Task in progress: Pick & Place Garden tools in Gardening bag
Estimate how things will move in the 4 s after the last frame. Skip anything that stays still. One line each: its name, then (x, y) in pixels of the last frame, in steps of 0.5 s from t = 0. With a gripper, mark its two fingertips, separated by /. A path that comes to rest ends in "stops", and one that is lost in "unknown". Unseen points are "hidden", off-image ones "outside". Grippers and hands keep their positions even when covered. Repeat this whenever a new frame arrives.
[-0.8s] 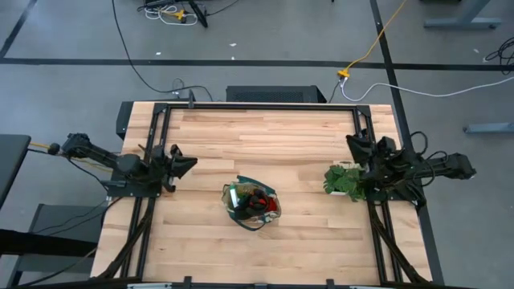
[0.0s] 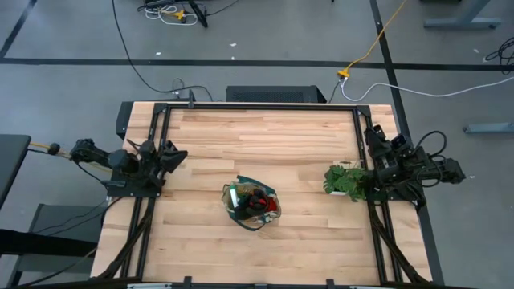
robot's left gripper: (187, 152)/(187, 154) (187, 144)/(187, 145) stops

